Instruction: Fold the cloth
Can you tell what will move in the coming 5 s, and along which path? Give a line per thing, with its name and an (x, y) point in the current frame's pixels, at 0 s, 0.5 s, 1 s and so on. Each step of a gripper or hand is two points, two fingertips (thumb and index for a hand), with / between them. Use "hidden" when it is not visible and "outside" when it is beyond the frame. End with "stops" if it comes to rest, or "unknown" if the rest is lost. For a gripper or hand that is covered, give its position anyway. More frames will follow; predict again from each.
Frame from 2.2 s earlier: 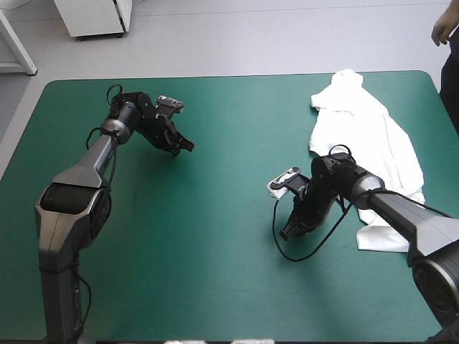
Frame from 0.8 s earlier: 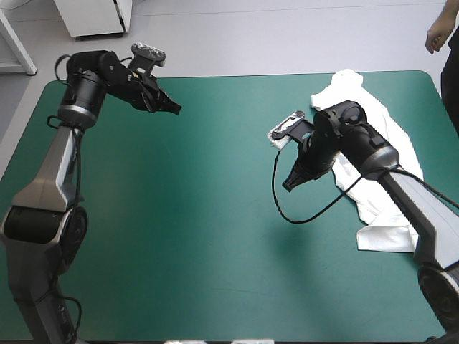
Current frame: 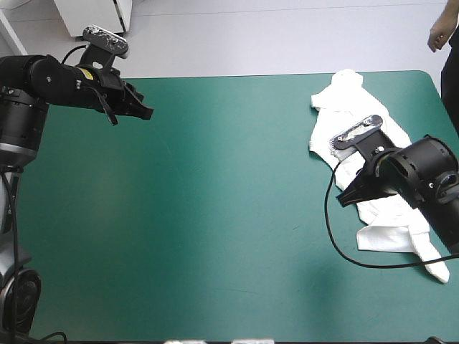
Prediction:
white shirt: (372, 165) (372, 165) (371, 165) (370, 164) (347, 172) (284, 197) (255, 210) (244, 216) stops
left gripper: (136, 109)/(143, 97) (139, 113)/(148, 99) (139, 117)/(147, 104) (138, 121)/(146, 109) (131, 121)/(139, 110) (113, 115)/(121, 104) (106, 114)/(115, 102) (104, 116)/(113, 105) (103, 121)/(110, 110) (126, 132)/(134, 120) (157, 144)/(167, 130)
right gripper: (356, 183)/(366, 194) (368, 164)/(379, 182) (367, 161)/(375, 174) (365, 158)/(370, 167) (338, 165)/(341, 170) (262, 190)/(266, 194) (231, 206)/(235, 210) (234, 204)/(241, 211) (275, 177)/(287, 191) (295, 175)/(309, 192) (309, 183)/(324, 201)
human hand: (440, 49)/(433, 52) (437, 49)/(430, 52) (439, 52)/(432, 56) (441, 55)/(435, 59) (445, 58)/(439, 62) (454, 60)/(448, 63) outside outside outside outside outside

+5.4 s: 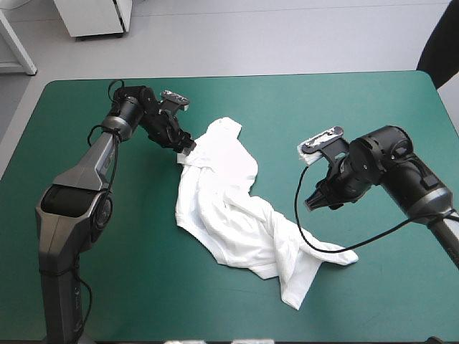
white shirt: (244, 216) (244, 216) (243, 216) (242, 216) (242, 216) (242, 215) (234, 192) (233, 140) (234, 142) (222, 189) (219, 200)
left gripper: (181, 153)/(191, 138) (190, 160)/(196, 149) (186, 158)/(190, 154) (184, 158)/(188, 156) (184, 158)/(188, 156) (182, 158)/(185, 155) (164, 134)/(167, 131) (110, 83)/(114, 77) (56, 64)/(60, 56) (56, 94)/(60, 87) (112, 120)/(116, 115)
right gripper: (319, 188)/(334, 208) (320, 196)/(335, 215) (325, 217)/(340, 236) (334, 246)/(348, 266) (326, 244)/(341, 261) (321, 250)/(332, 264) (326, 210)/(331, 215) (359, 107)/(364, 114) (390, 77)/(394, 86) (367, 127)/(370, 136) (324, 157)/(328, 164)

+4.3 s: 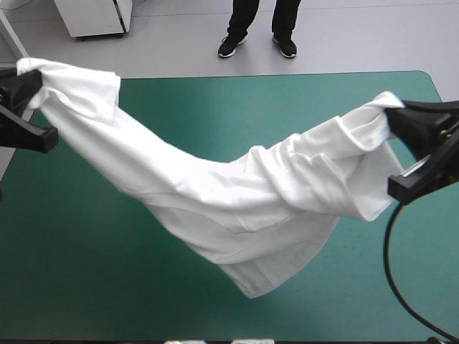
white shirt: (226, 183) (216, 200) (225, 200) (229, 181) stops
left gripper: (37, 80)/(40, 72) (99, 123)/(103, 117) (142, 113)/(145, 109) (147, 114)/(153, 107) (143, 132)/(153, 118) (171, 195)/(187, 179) (201, 257)/(223, 249) (217, 278)/(240, 274) (221, 272)/(228, 271) (220, 272)/(226, 271) (218, 277)/(224, 276)
right gripper: (386, 110)/(389, 120) (327, 162)/(330, 169) (318, 146)/(323, 151) (321, 120)/(325, 128) (333, 114)/(335, 130) (347, 152)/(355, 174) (344, 179)/(357, 202) (340, 186)/(354, 209) (337, 181)/(350, 203) (318, 145)/(330, 164) (319, 137)/(329, 154)

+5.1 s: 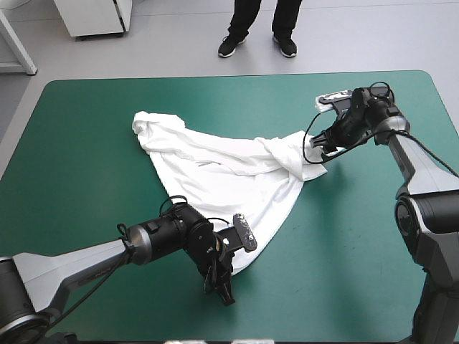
white shirt: (230, 182) (230, 182) (230, 182) (223, 177) (217, 157) (211, 135) (221, 136) (233, 140) (235, 150) (237, 163) (239, 167)
left gripper: (218, 277)/(224, 277) (219, 277)/(224, 277) (216, 278)/(222, 277) (186, 253)/(192, 251) outside outside (0, 50)/(4, 42) (48, 51)/(52, 43) (119, 68)/(124, 63) (161, 95)/(165, 91) (168, 113)/(172, 109)
right gripper: (320, 137)/(329, 153) (320, 139)/(327, 150) (328, 144)/(332, 148) (321, 146)/(324, 151) (358, 90)/(361, 96) (401, 24)/(405, 33) (441, 19)/(443, 31) (407, 56)/(410, 65) (356, 81)/(359, 87) (328, 103)/(331, 107) (325, 115)/(328, 119)

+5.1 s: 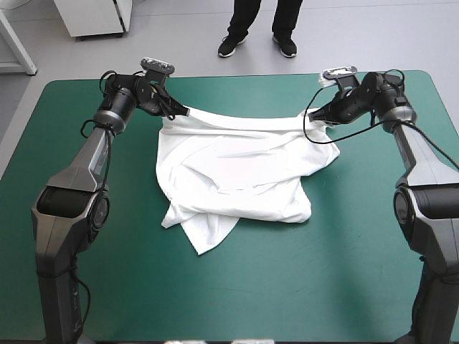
white shirt: (239, 168) (239, 168) (239, 168) (239, 168) (239, 168) (239, 168) (239, 168) (240, 167) (243, 165) (223, 162) (197, 158)
left gripper: (168, 117)/(172, 113) (163, 114)/(171, 99) (162, 152)/(172, 135) (162, 199)/(174, 180) (165, 226)/(179, 208) (171, 226)/(182, 213) (174, 223)/(179, 218) (158, 210)/(163, 206) (121, 181)/(126, 176) outside outside
right gripper: (325, 117)/(328, 122) (339, 104)/(341, 118) (351, 114)/(354, 131) (363, 128)/(367, 149) (362, 140)/(368, 162) (345, 144)/(352, 164) (329, 142)/(336, 159) (339, 131)/(344, 141) (370, 100)/(374, 107) (388, 73)/(390, 81) (402, 48)/(403, 58)

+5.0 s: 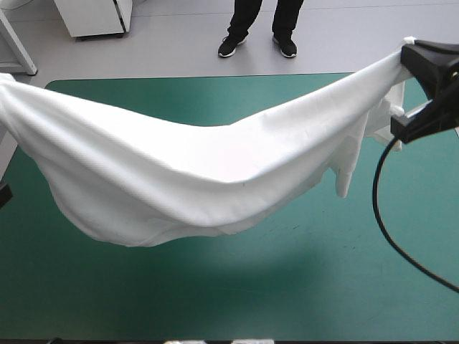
white shirt: (197, 158) (218, 200) (238, 240) (238, 232) (237, 223) (237, 217) stops
left gripper: outside outside (105, 203)/(107, 195) (117, 182)/(120, 176) (129, 161)/(132, 157) (139, 147)/(143, 144) (144, 152)/(148, 149) (142, 158)/(155, 142) (126, 171)/(139, 151) (132, 221)/(146, 201) (139, 226)/(151, 206)
right gripper: (402, 48)/(403, 58) (386, 99)/(389, 108) (370, 149)/(374, 157) (345, 145)/(349, 151) (320, 141)/(324, 145) (301, 139)/(305, 142) (299, 145)/(304, 148) (300, 119)/(306, 134) (337, 114)/(343, 134) (352, 170)/(361, 193) (347, 185)/(358, 208)

